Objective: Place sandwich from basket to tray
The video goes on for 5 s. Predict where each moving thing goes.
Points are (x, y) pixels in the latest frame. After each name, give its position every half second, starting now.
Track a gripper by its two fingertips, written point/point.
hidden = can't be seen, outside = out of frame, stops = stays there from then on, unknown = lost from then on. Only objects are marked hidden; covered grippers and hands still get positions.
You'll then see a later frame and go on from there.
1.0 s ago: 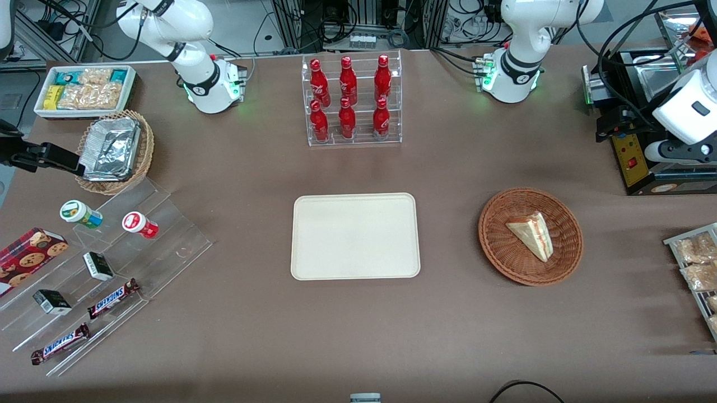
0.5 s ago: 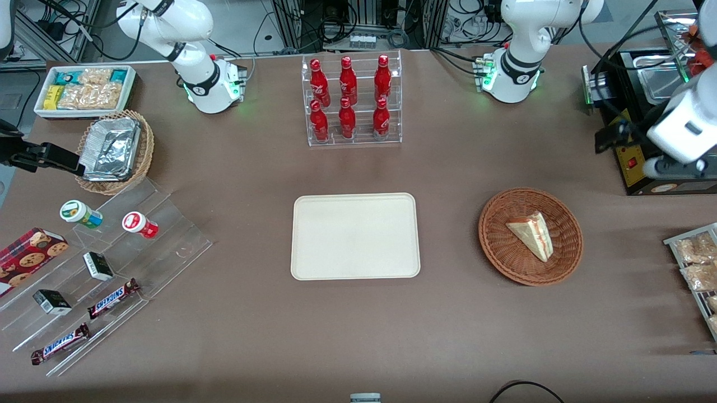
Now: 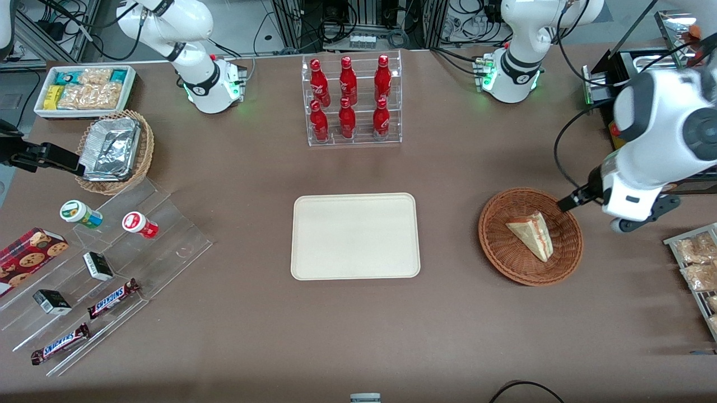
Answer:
triangular sandwich: (533, 234) (533, 234) (533, 234) (533, 235) (528, 232) (509, 212) (448, 204) (389, 214) (362, 223) (357, 228) (356, 234)
gripper: (563, 206)/(594, 189) (537, 224)/(558, 203) (530, 231)/(549, 211) (526, 231)/(541, 213) (526, 228)/(532, 222) (514, 201)/(519, 198) (442, 176)/(448, 174) (380, 187)/(385, 185) (359, 204)/(364, 203) (353, 208)/(358, 207) (353, 217)/(358, 216)

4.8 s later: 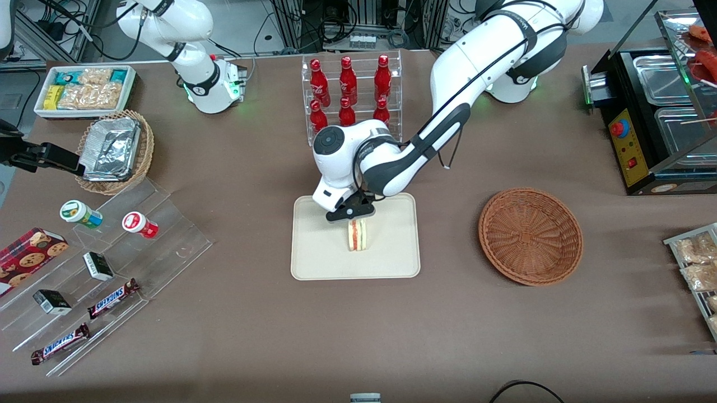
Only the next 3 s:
gripper: (354, 214)/(359, 213) (350, 218)/(361, 216) (348, 222)/(379, 212) (415, 200)/(452, 186) (499, 184)/(543, 174) (573, 170)/(621, 167) (610, 151)/(658, 151)

